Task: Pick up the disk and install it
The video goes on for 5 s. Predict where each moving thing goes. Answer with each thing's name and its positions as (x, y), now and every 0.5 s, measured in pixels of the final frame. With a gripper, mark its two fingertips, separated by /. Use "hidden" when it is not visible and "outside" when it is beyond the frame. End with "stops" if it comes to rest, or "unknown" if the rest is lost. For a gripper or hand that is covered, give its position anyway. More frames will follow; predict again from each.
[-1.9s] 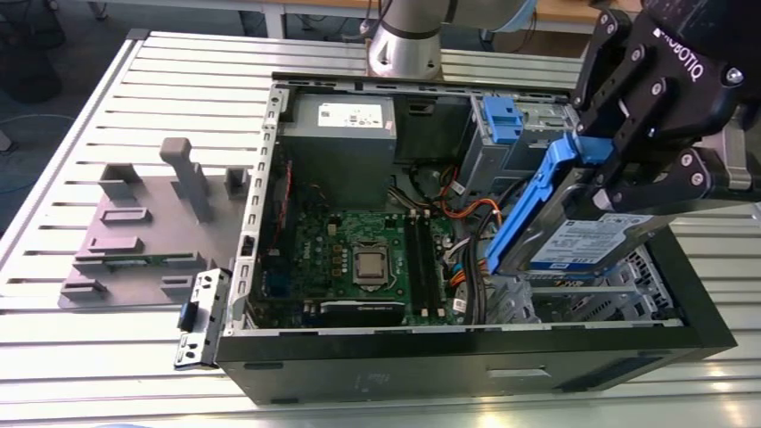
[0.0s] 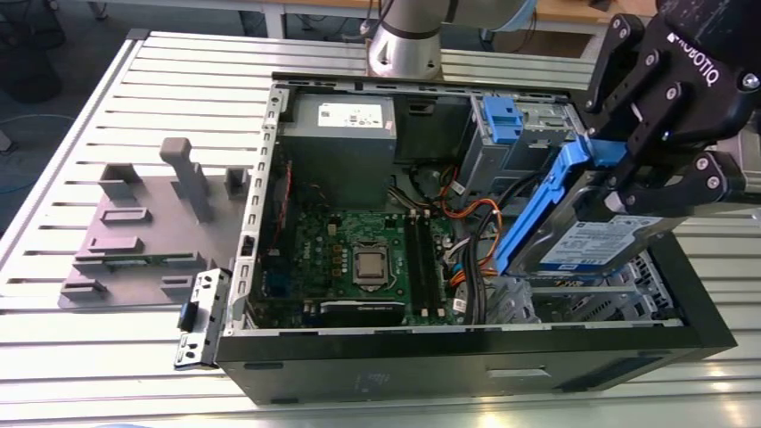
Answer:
hard drive in blue caddy: (609, 214) (612, 214) (615, 214) (618, 215) (621, 215) (624, 215) (626, 215) stops
gripper: (579, 182)/(590, 213) (582, 182)/(593, 214) (586, 183)/(597, 214) (589, 183)/(600, 214) (592, 183)/(603, 215) (594, 184)/(606, 215) (596, 184)/(608, 215) stops

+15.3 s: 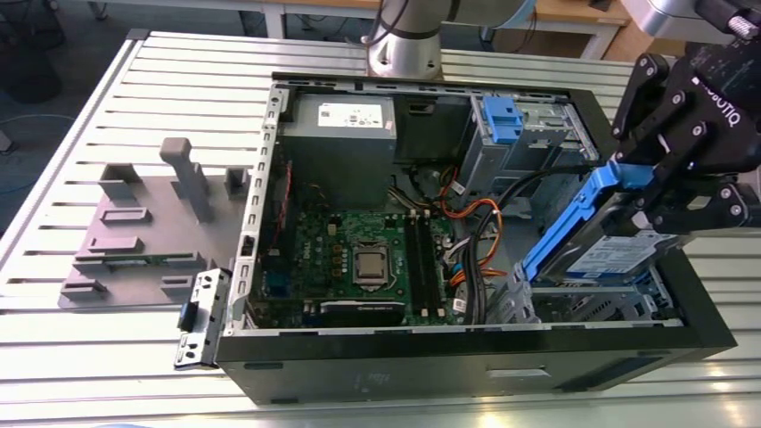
hard drive in blue caddy: (635, 226) (633, 228) (631, 229) (630, 231) (628, 234) (625, 235) (624, 237) (622, 238) (621, 239) stops
gripper: (605, 199)/(616, 229) (604, 201)/(615, 230) (602, 203)/(612, 232) (599, 206)/(610, 235) (597, 208)/(608, 237) (595, 211)/(605, 239) (594, 212)/(604, 241) (592, 214)/(602, 242) (591, 215)/(601, 244) stops

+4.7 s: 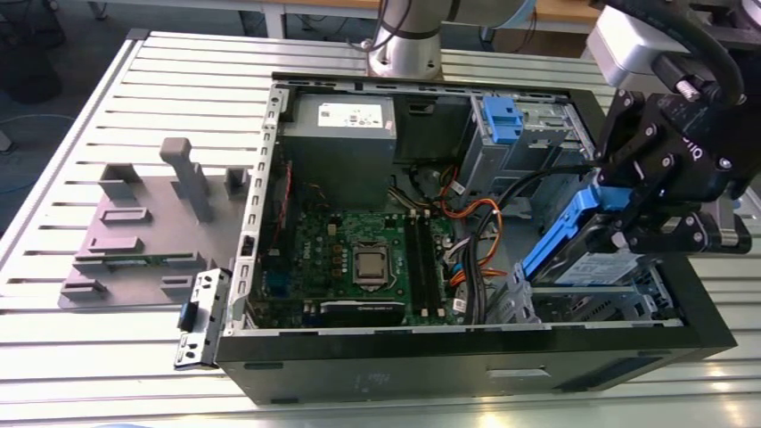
hard drive in blue caddy: (618, 241) (616, 243) (615, 244) (614, 245) (612, 246) (588, 265) (564, 284) (554, 291) stops
gripper: (589, 217)/(599, 246) (588, 219)/(597, 247) (587, 220)/(596, 249) (585, 222)/(594, 250) (584, 223)/(593, 251) (584, 223)/(593, 251) (583, 219)/(595, 255) (583, 220)/(595, 254) (586, 229)/(591, 245) (588, 237)/(588, 237) (588, 237)/(588, 238)

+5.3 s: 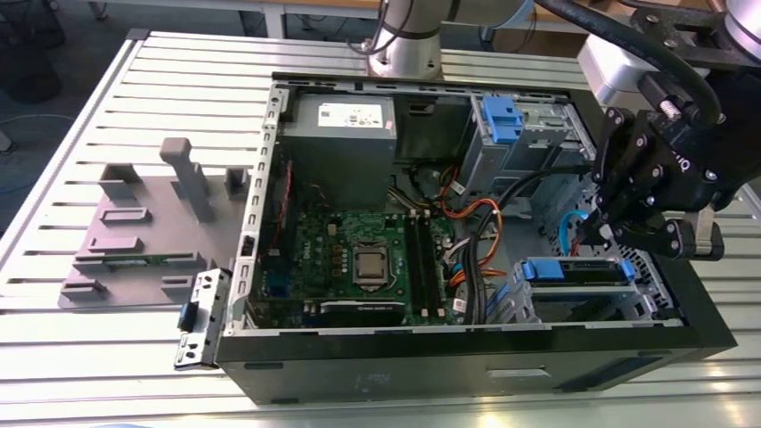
gripper: (588, 237)/(588, 238) (586, 239)/(586, 240) (585, 242)/(585, 242) (584, 244)/(584, 244) (583, 245)/(583, 246) (582, 246)/(582, 247) stops

